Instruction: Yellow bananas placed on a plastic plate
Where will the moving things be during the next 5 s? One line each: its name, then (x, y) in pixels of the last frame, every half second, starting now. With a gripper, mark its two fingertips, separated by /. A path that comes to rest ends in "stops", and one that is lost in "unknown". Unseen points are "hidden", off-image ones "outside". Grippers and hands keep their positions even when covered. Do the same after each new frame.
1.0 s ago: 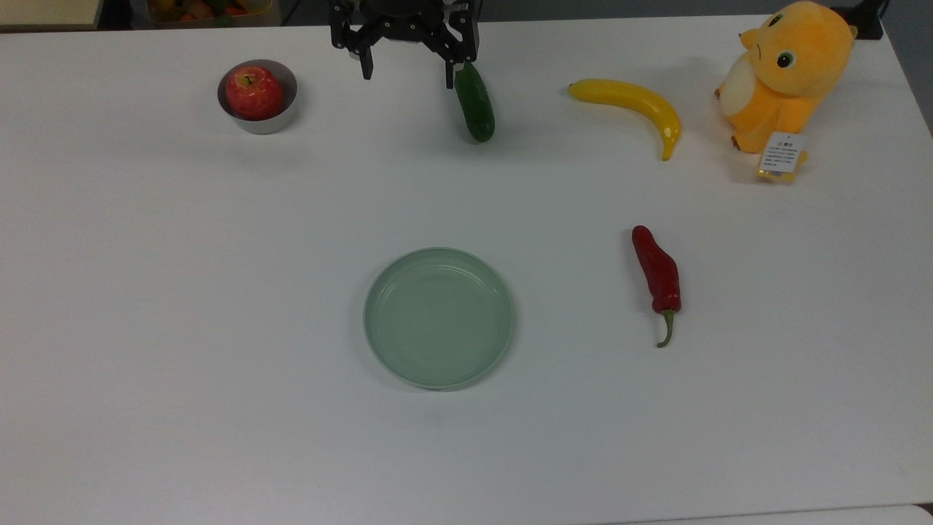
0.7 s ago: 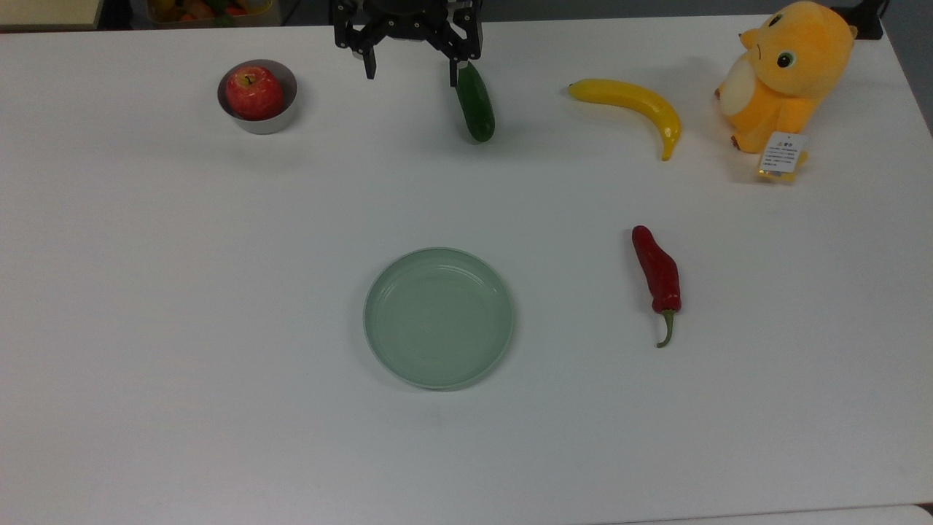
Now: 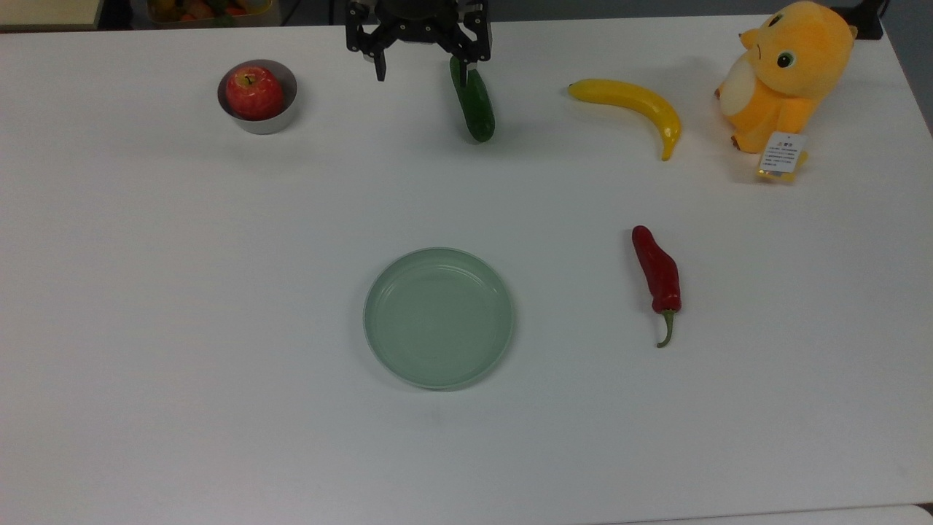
gripper: (385, 77)/(460, 84) (406, 77)/(478, 82) (428, 50)/(498, 52) (449, 49)/(516, 49) (499, 42)/(562, 33) (557, 34)/(604, 6) (584, 46)/(620, 11) (593, 84)/(625, 51) (592, 96)/(621, 64) (593, 114)/(619, 83) (604, 111)/(612, 100)

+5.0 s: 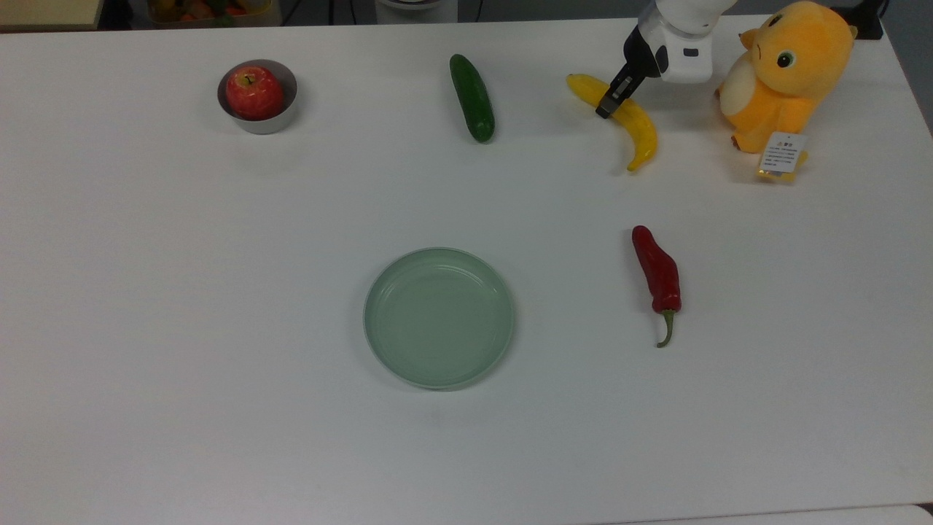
yellow banana: (622, 115) (625, 118) (582, 176) (521, 238) (474, 280) (455, 309) stops
gripper: (603, 111)/(613, 100) (607, 115)/(616, 105) (582, 156)/(598, 149) (505, 233)/(525, 229) (460, 269)/(481, 268) (442, 272)/(494, 268) (438, 264)/(504, 260) (448, 187)/(522, 186) (422, 82)/(502, 85) (412, 52)/(491, 58) (367, 46)/(447, 57)

